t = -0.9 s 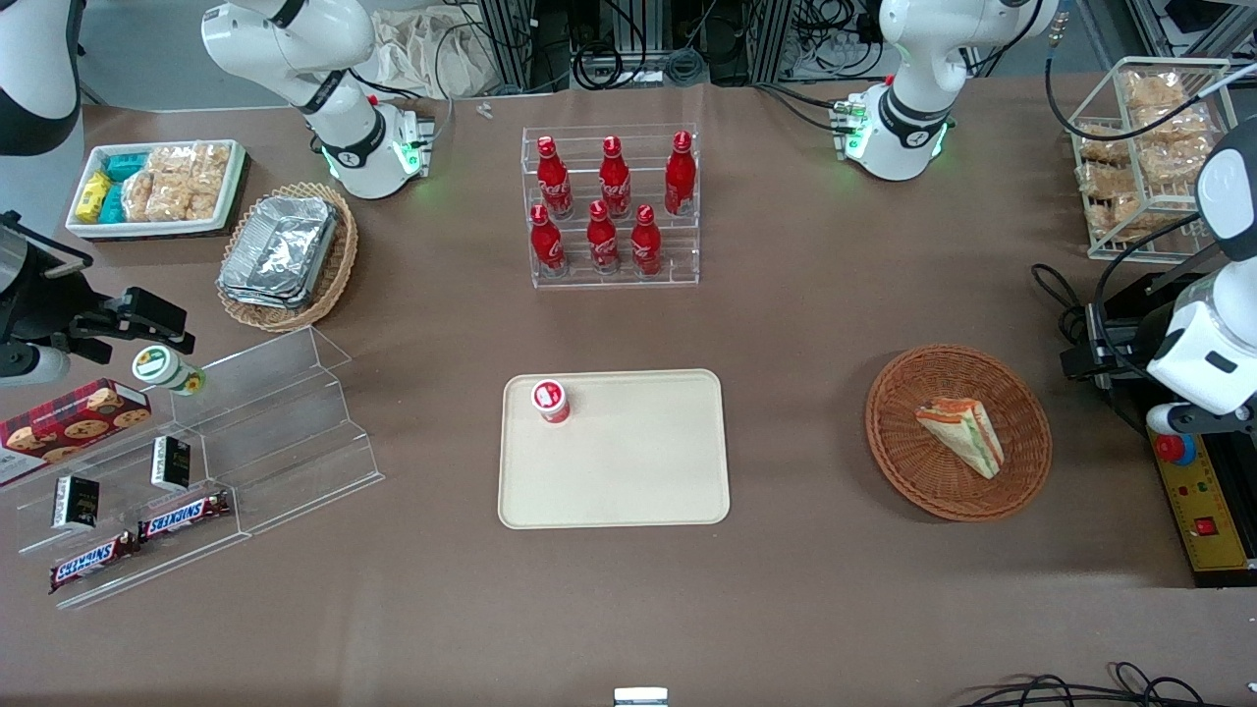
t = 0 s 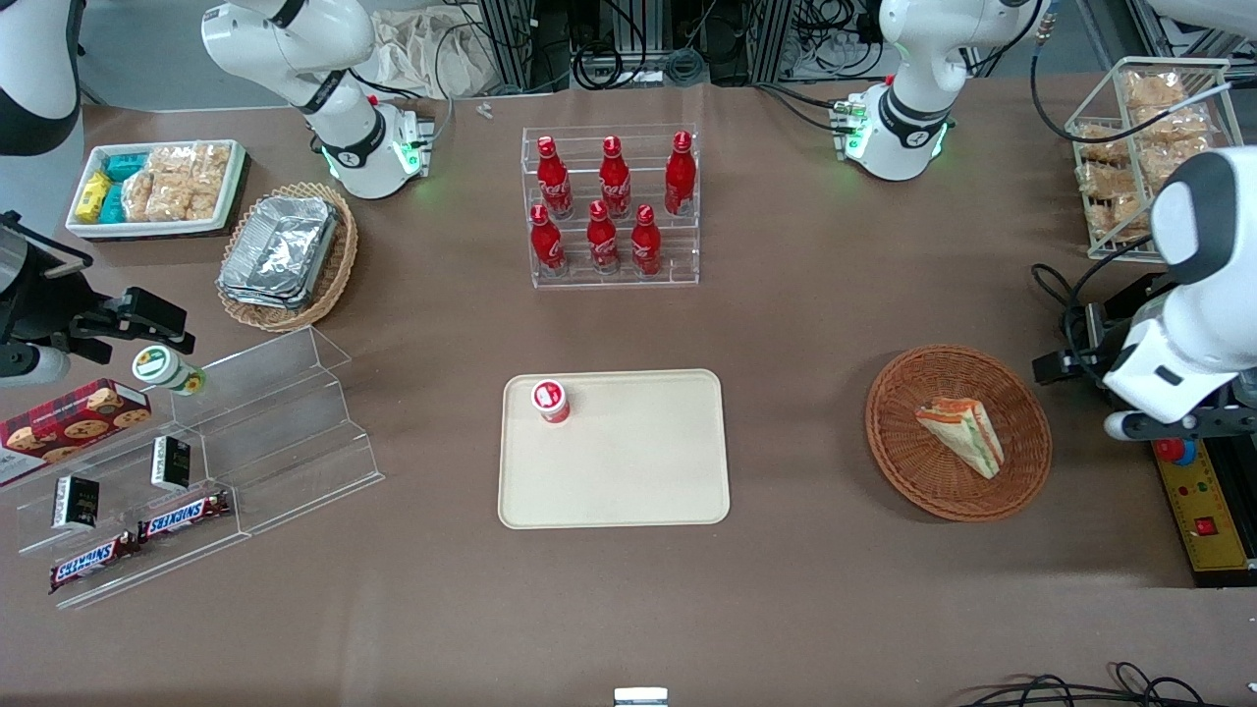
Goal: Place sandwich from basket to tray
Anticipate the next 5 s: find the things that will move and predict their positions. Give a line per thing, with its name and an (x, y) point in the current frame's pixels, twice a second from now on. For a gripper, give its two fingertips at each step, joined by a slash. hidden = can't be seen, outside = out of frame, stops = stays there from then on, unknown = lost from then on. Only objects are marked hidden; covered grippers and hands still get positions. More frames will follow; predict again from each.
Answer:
triangular sandwich: (962, 434) (962, 434) (962, 434) (962, 434) (962, 434) (963, 433) (971, 420) (948, 383) (871, 364) (776, 381) (710, 401)
gripper: (1041, 381)/(1113, 375) (988, 402)/(1048, 390) (962, 427)/(1012, 406) (959, 434)/(1002, 409) (951, 444)/(987, 416) (957, 440)/(975, 425) (969, 428)/(983, 415) (953, 390)/(971, 375) (864, 371)/(888, 358) (753, 373)/(783, 365) (704, 397)/(736, 391)

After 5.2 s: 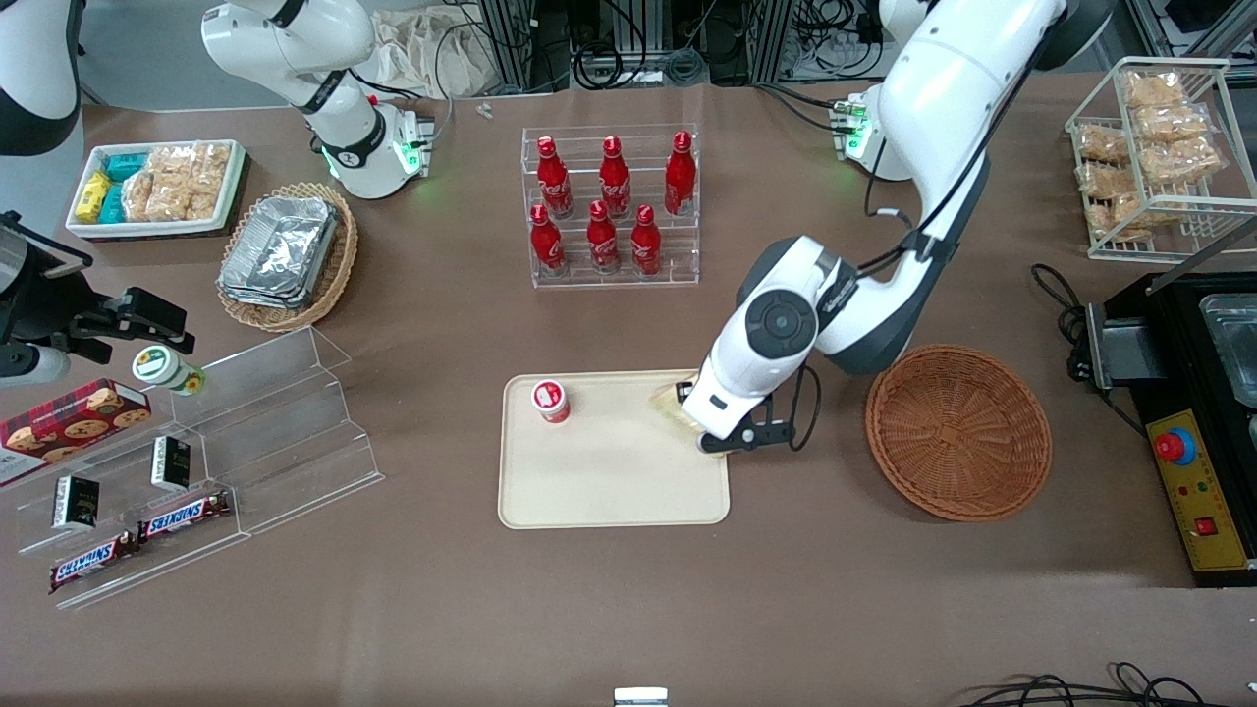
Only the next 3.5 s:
gripper: (698, 408)/(728, 404) (681, 414)/(728, 408) (744, 406)/(803, 390) (853, 367)/(921, 350) (927, 366)/(998, 350) (1005, 359)/(1080, 349) (1047, 357)/(1124, 350) (1054, 365)/(1132, 358)

